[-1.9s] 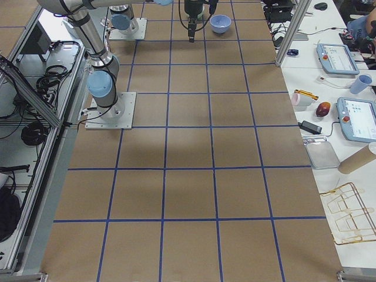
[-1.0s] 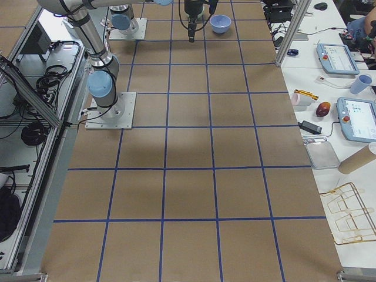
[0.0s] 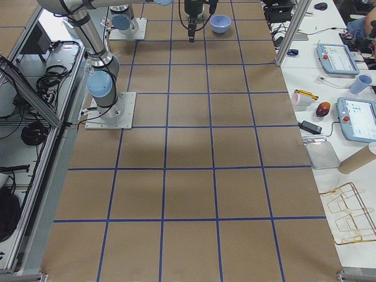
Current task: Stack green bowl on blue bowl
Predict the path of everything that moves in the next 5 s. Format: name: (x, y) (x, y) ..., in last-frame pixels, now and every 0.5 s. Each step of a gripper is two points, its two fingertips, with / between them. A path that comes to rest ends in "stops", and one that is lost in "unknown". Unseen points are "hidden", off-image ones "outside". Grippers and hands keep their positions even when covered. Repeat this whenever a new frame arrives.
robot's left gripper: outside outside outside outside/(193, 1) outside/(193, 5) (194, 3)/(193, 8) (192, 6)/(191, 10) (190, 8)/(191, 12) (189, 9)/(190, 13) stops

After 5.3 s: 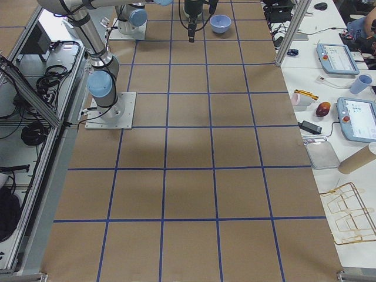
green bowl: (193, 10) hidden hidden hidden (219, 7) (220, 9) (222, 11) (223, 14) (222, 16) stops
robot's left gripper: (190, 11)/(190, 12) (190, 8)/(190, 9) (193, 2)/(193, 3) (201, 1)/(201, 1) (209, 5)/(209, 5) (214, 9)/(214, 10) (217, 11)/(217, 11) (217, 13)/(217, 13) (216, 13)/(217, 14) (216, 10)/(219, 13) (218, 3)/(221, 6)

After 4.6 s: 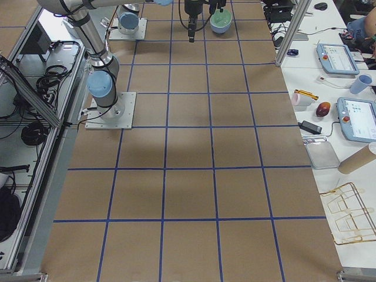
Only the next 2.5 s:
robot's left gripper: (216, 9)/(219, 12) (218, 1)/(221, 6) outside outside outside outside

